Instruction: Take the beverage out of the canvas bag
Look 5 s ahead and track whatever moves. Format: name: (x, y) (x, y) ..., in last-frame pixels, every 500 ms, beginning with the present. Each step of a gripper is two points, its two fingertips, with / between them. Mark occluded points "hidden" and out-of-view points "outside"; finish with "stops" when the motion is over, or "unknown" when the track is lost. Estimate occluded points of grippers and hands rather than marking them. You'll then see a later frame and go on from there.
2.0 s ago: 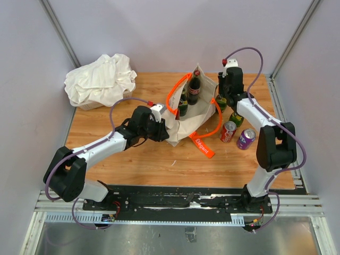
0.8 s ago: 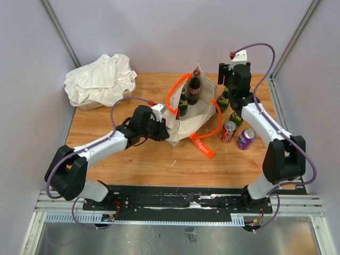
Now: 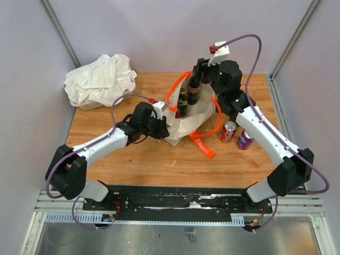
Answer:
glass cola bottle: (193, 88) (193, 88) (193, 88) (193, 88) (193, 88) (193, 88) (193, 88) (193, 87) (195, 79) (202, 71) (223, 73)
robot's left gripper: (166, 133)/(169, 134) (166, 132)/(169, 134) (166, 131)/(168, 133) (165, 129)/(169, 130) stops
robot's right gripper: (195, 66)/(206, 64) (189, 71)/(197, 70) (193, 72)/(195, 72) (190, 77)/(194, 77) (193, 76)/(202, 76) (191, 74)/(201, 74) (190, 72)/(198, 71) (191, 72)/(195, 71) (191, 68)/(196, 67) (200, 51)/(205, 49) (223, 54)/(230, 52)

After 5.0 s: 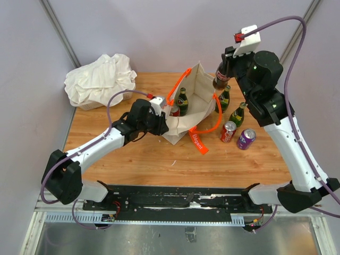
glass cola bottle: (223, 73) (228, 85) (228, 91) (223, 101) (220, 112) (219, 109) stops
robot's right gripper: (223, 54)/(230, 52) (227, 67)/(234, 65) (228, 72)/(234, 71) (220, 82)/(225, 81) (218, 95)/(223, 94) (218, 93)/(223, 92) (215, 91)/(231, 90) (206, 65)/(219, 62) (181, 87)/(189, 84) (176, 94)/(188, 90) (178, 90)/(181, 89)

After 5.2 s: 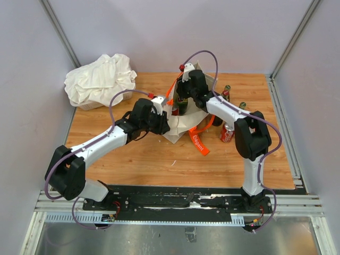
green glass bottle: (182, 101) (186, 96) (202, 105) (210, 122) (213, 128) (212, 134) (209, 129) stops
robot's left gripper: (166, 127)/(170, 128) (166, 126)/(170, 128) (162, 124)/(165, 125) (160, 123)/(162, 123) stops
robot's right gripper: (178, 91)/(182, 89) (180, 83)/(184, 80) (199, 97)/(205, 94) (207, 112)/(212, 110) (210, 118)/(215, 115) (207, 124)/(212, 123) (206, 117)/(211, 116) (203, 106)/(219, 101) (183, 89)/(197, 81) (171, 108)/(184, 101) (166, 111)/(179, 103)

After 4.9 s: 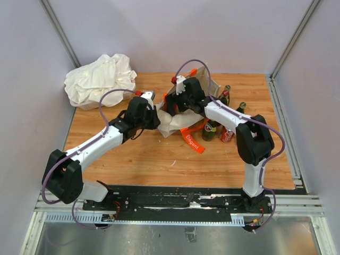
red soda can: (172, 106) (172, 106) (172, 106) (176, 101) (188, 93) (218, 118) (221, 144) (216, 148) stops
robot's left gripper: (158, 122)/(160, 122) (158, 121)/(160, 121) (159, 121)/(161, 121) (159, 124)/(160, 124) (159, 123)/(161, 123) (157, 116)/(159, 116) (152, 113)/(156, 114) (147, 113)/(160, 114) (145, 112)/(162, 114) (139, 103)/(157, 104) (122, 99)/(140, 97)
robot's right gripper: (167, 111)/(180, 103) (163, 109)/(175, 102) (166, 108)/(175, 104) (169, 107)/(178, 102) (179, 86)/(190, 78) (216, 111)/(231, 106) (213, 141)/(226, 137) (209, 143)/(221, 141) (207, 141)/(225, 139) (216, 122)/(236, 120) (249, 110)/(272, 115)

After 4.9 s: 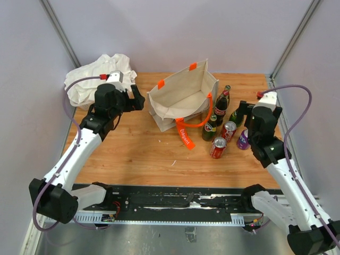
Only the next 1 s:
robot's left gripper: (126, 99)/(144, 98) (110, 106)/(128, 102) (110, 110)/(128, 106)
robot's right gripper: (243, 110)/(266, 114) (282, 112)/(300, 127) (280, 119)/(297, 134)

